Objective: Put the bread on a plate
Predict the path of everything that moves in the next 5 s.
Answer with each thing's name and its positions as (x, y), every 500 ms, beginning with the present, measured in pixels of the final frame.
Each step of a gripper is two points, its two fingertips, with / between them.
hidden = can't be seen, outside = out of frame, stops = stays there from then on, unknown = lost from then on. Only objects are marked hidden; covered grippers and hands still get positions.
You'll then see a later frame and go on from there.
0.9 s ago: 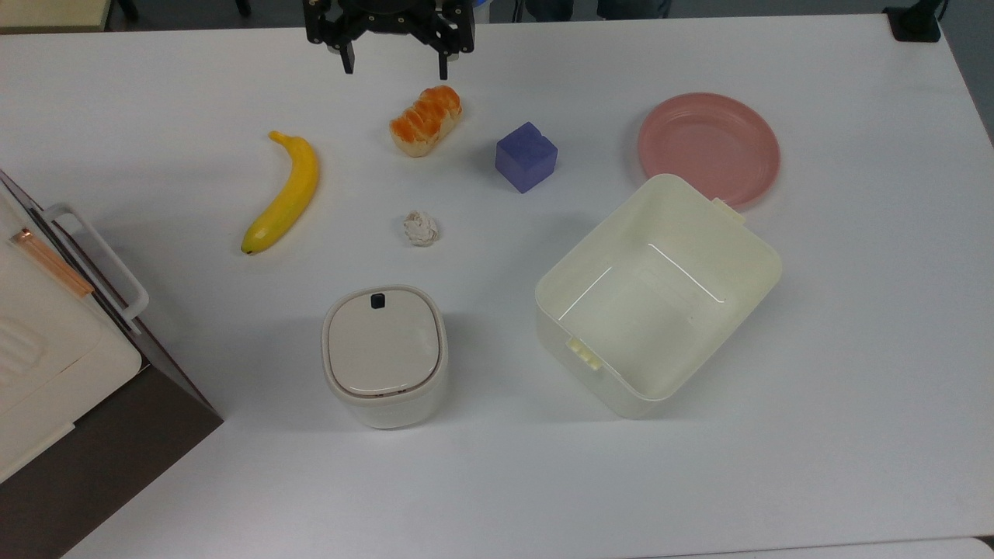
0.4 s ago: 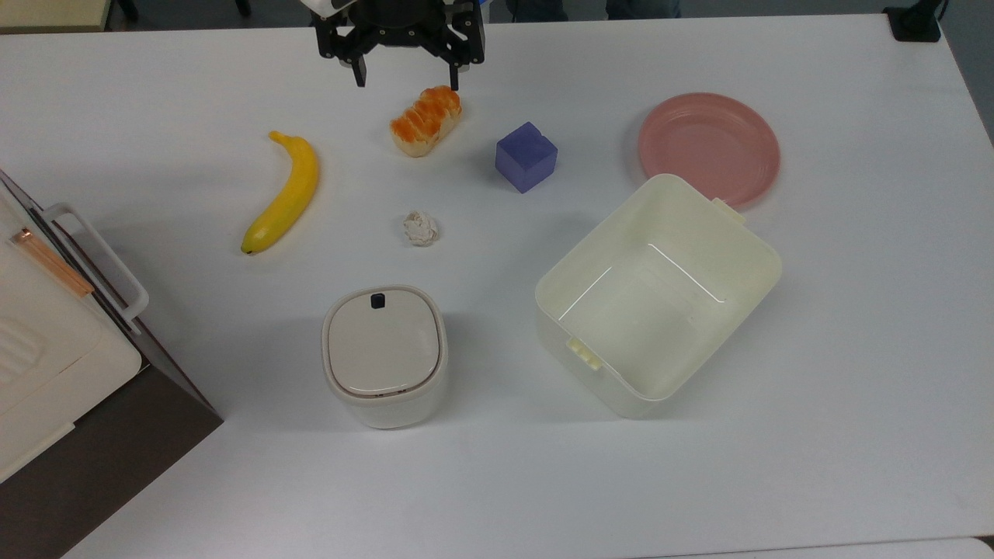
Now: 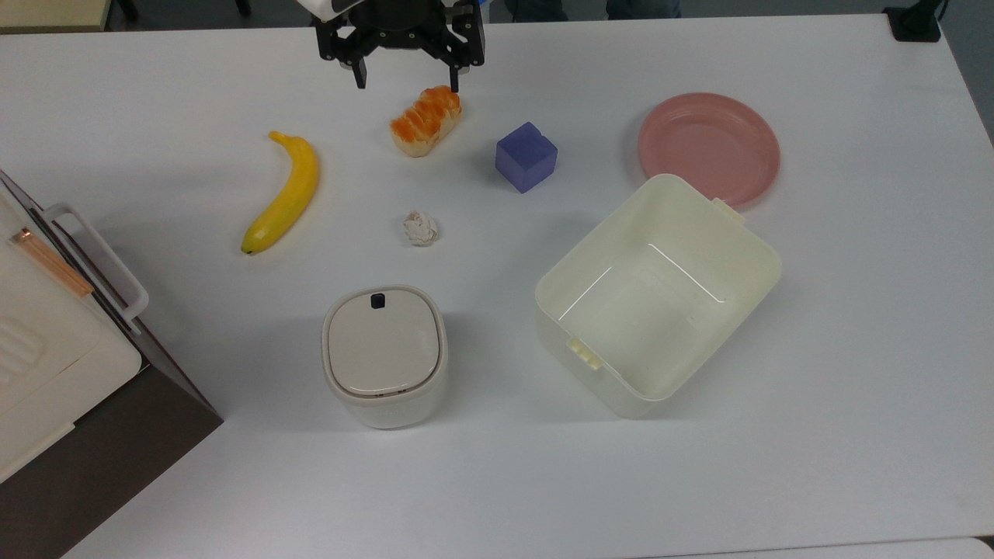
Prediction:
golden bread roll: (426, 121) (426, 121) (426, 121) (426, 121) (426, 121) (426, 121) (426, 121) (423, 121) (424, 118) (481, 97) (601, 77)
gripper: (366, 80)/(452, 84) (368, 85)/(453, 89) (377, 93)/(460, 95) (404, 102)/(484, 101) (445, 117)/(518, 108) (410, 84)/(482, 86) (388, 107)/(452, 119) (386, 116)/(441, 131) (403, 127)/(433, 135) (450, 94)/(478, 98) (592, 68)/(626, 69)

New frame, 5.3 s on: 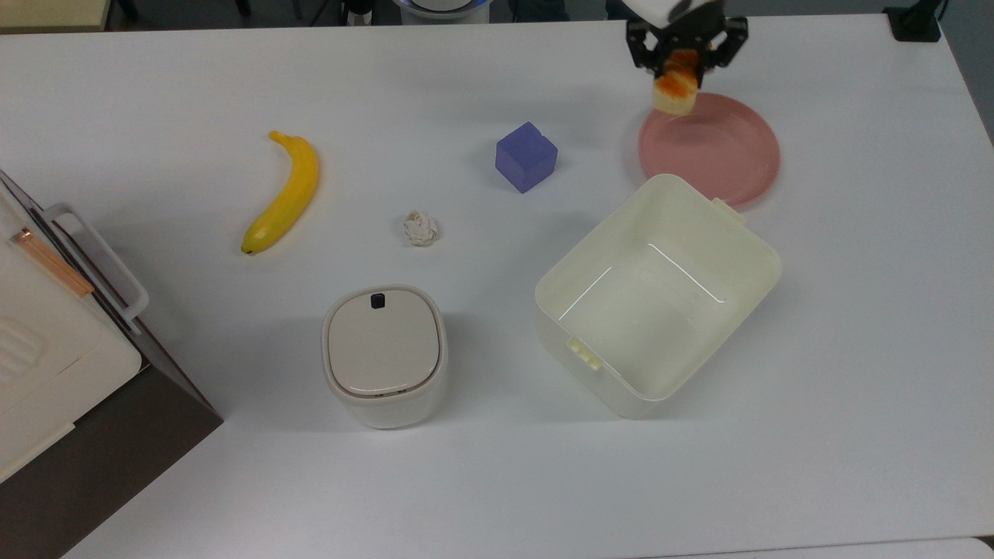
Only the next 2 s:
golden bread roll: (679, 82) (689, 140) (700, 160) stops
gripper: (660, 85)/(696, 86) (655, 147)/(705, 152) (645, 131)/(711, 138) (518, 83)/(592, 88) (424, 79)/(503, 80)

